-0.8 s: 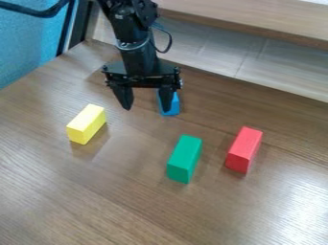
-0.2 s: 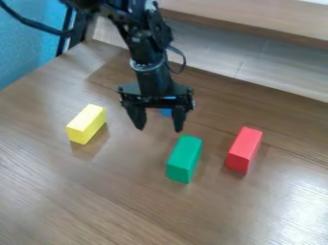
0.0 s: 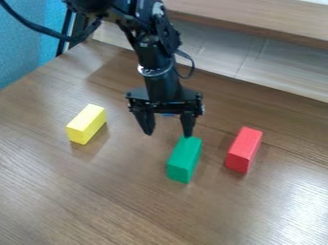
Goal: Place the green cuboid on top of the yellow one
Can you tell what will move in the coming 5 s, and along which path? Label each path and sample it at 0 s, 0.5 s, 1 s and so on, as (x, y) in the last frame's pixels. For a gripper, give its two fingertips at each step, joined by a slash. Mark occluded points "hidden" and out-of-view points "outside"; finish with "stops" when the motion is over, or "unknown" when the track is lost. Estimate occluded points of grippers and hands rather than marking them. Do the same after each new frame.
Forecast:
green cuboid: (184, 159) (184, 159) (184, 159) (175, 143) (155, 126) (122, 110) (90, 100) (78, 103) (78, 108) (79, 113) (79, 114)
black robot gripper: (149, 135)/(188, 137) (165, 146)/(204, 149) (167, 166)/(207, 174) (159, 154)/(192, 159) (142, 140)/(170, 143) (110, 125)/(138, 126) (79, 114)/(107, 114) (67, 117)/(95, 117) (64, 122)/(96, 121) (61, 126)/(98, 125) (77, 117)/(116, 118)

